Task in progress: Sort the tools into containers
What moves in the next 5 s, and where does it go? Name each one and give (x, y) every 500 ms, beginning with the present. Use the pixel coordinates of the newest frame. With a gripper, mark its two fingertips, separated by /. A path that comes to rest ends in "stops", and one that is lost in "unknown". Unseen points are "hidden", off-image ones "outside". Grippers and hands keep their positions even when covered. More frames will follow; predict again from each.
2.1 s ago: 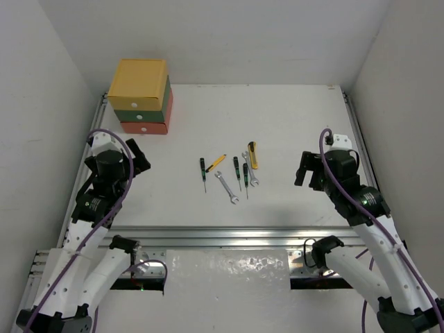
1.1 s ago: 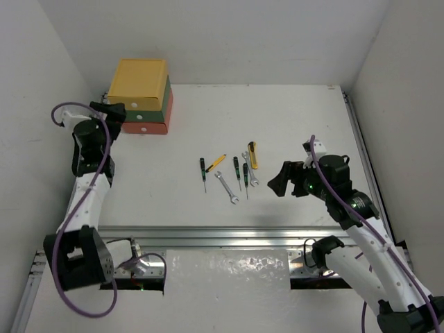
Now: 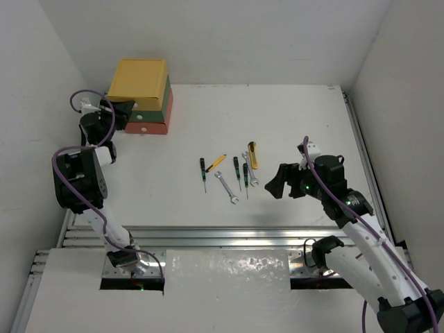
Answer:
green and black screwdriver: (246, 179) (246, 179) (246, 179) (246, 179) (246, 179) (246, 179) (246, 179) (246, 179) (247, 179) (231, 179) (228, 182)
robot's left gripper: (130, 109)/(133, 101) (131, 105)/(133, 100) (136, 103)/(137, 100) (137, 105)/(137, 103) (134, 117)/(135, 115) (135, 130)/(138, 117) (133, 144)/(144, 127) (136, 154)/(154, 145) (142, 158)/(160, 150) (194, 162)/(207, 162) (226, 165)/(231, 166)
robot's right gripper: (266, 185)/(286, 182) (265, 185)/(285, 181) (265, 185)/(285, 181) (265, 185)/(284, 181) (265, 185)/(284, 182) (264, 186)/(283, 183) (250, 179)/(264, 178) (244, 171)/(250, 171) (246, 172)/(248, 172) (226, 172)/(227, 172) (223, 174)/(224, 174)

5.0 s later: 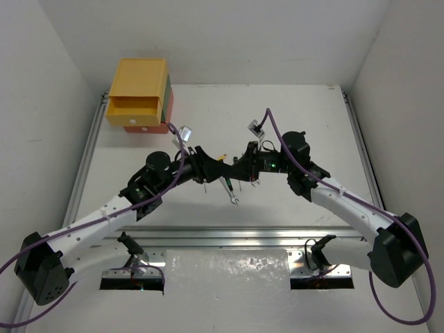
green and black screwdriver: (228, 182) (227, 182) (191, 147) (151, 113) (136, 107) hidden hidden hidden hidden hidden hidden
green and black screwdriver: (237, 172) (237, 172) (237, 172) (237, 172) (237, 172) (237, 172) (238, 173) (235, 179) (222, 170) (190, 141) (127, 101)
robot's left gripper: (225, 165)/(231, 166) (228, 160)/(229, 160) (211, 141)/(213, 140) (108, 87)/(109, 84) (117, 94)/(120, 86) (102, 85)/(112, 65) (122, 120)/(138, 110) (190, 150)/(204, 147) (220, 157)/(224, 157) (189, 115)/(191, 114) (108, 85)/(109, 83)
robot's right gripper: (223, 174)/(223, 174) (223, 174)/(223, 173) (223, 178)/(227, 168) (242, 171)/(258, 166) (243, 174)/(260, 169) (238, 171)/(249, 170) (236, 169)/(241, 168) (232, 174)/(232, 174) (221, 169)/(221, 169) (225, 170)/(239, 162) (238, 172)/(255, 166)

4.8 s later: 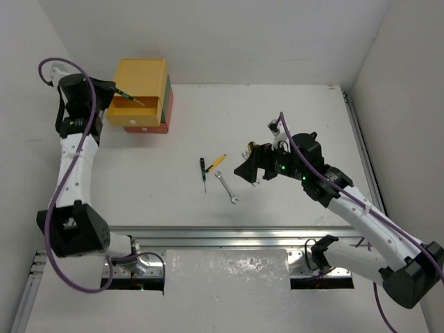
green and black screwdriver: (125, 95) (129, 108) hidden hidden hidden hidden hidden hidden hidden hidden hidden
green and black screwdriver: (203, 173) (203, 173) (203, 173) (203, 173) (210, 181) (207, 178) (207, 182) (207, 181) (206, 174) (148, 111) (138, 109)
robot's left gripper: (112, 85)/(113, 83) (114, 92)/(117, 81) (97, 87)/(109, 68) (107, 115)/(124, 102) (125, 134)/(141, 124) (186, 156)/(194, 154) (201, 157)/(203, 157) (202, 158)/(204, 158) (204, 159)/(205, 159) (134, 92)/(135, 90) (118, 97)/(121, 87)
robot's right gripper: (236, 170)/(253, 164) (236, 175)/(254, 170) (208, 169)/(224, 164) (200, 165)/(208, 162) (206, 170)/(207, 170) (199, 167)/(200, 166) (199, 173)/(200, 172) (200, 171)/(200, 170) (200, 168)/(201, 167) (222, 165)/(241, 154) (229, 176)/(248, 165)

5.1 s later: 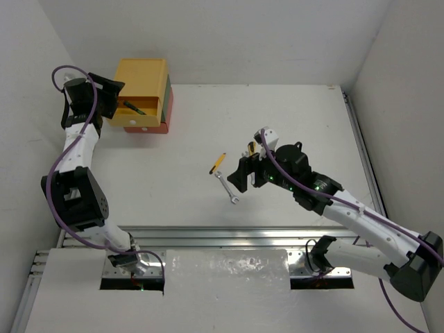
yellow drawer: (133, 112) (133, 112) (134, 110) (135, 104) (136, 102) stops
green and black screwdriver: (137, 110) (150, 107) (151, 106) hidden hidden hidden hidden hidden hidden hidden hidden
robot's left gripper: (117, 100)/(122, 83) (117, 116)/(118, 113) (129, 123)/(130, 120) (132, 111)/(133, 107) (133, 111)/(135, 105) (138, 125)/(139, 119) (144, 123)/(145, 119) (143, 117)/(144, 113) (144, 118)/(145, 113) (145, 115)/(145, 113) (144, 125)/(144, 123)
robot's right gripper: (229, 177)/(248, 165) (227, 179)/(246, 168) (227, 182)/(246, 172) (228, 183)/(247, 172) (228, 183)/(247, 173) (228, 185)/(247, 175) (227, 187)/(245, 176) (225, 191)/(243, 180) (224, 193)/(242, 182) stops

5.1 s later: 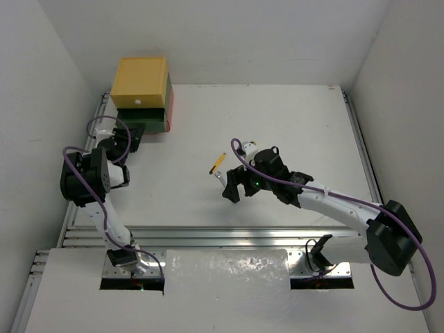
large yellow utility knife: (253, 155) hidden (253, 155) (254, 156) (252, 158) (231, 166) (214, 168) (169, 133) (142, 119) (144, 126) hidden
robot's left gripper: (144, 129)/(144, 127) (143, 141)/(147, 130) (141, 144)/(151, 130) (151, 163)/(165, 152) (170, 165)/(184, 157) (206, 161)/(216, 157) (220, 157)/(221, 157) (152, 116)/(152, 115) (131, 111)/(135, 99) (123, 102)/(134, 85) (126, 133)/(146, 123)
robot's right gripper: (224, 193)/(241, 183) (227, 184)/(247, 176) (249, 153)/(261, 152) (253, 155)/(259, 154) (258, 163)/(260, 163) (230, 169)/(232, 167) (217, 174)/(219, 172) (227, 169)/(247, 159) (232, 177)/(253, 167) (209, 157)/(229, 155) (211, 157)/(221, 157)

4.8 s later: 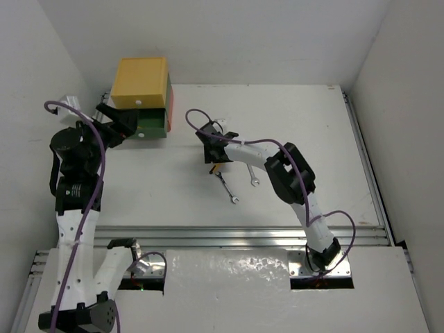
slim yellow utility knife: (218, 163) (214, 162) (207, 164) (201, 175) (199, 166) (198, 158) (195, 161) (152, 129) (143, 120) (149, 122) (151, 123)
robot's left gripper: (119, 120)/(138, 109) (135, 150)/(154, 141) (137, 153)/(156, 144) (142, 157)/(160, 150) (164, 173)/(175, 168) (190, 172)/(198, 172) (203, 164)/(204, 164) (169, 130)/(169, 129) (141, 109)/(143, 103) (135, 115)/(139, 106) (142, 144)/(142, 142)
robot's right gripper: (212, 158)/(226, 158) (214, 157)/(217, 157) (207, 157)/(213, 157) (200, 169)/(200, 169) (194, 161)/(194, 161) (196, 151)/(196, 151) (192, 155)/(192, 155) (236, 148)/(251, 155) (247, 152)/(264, 156) (246, 154)/(263, 158) (244, 160)/(262, 163)

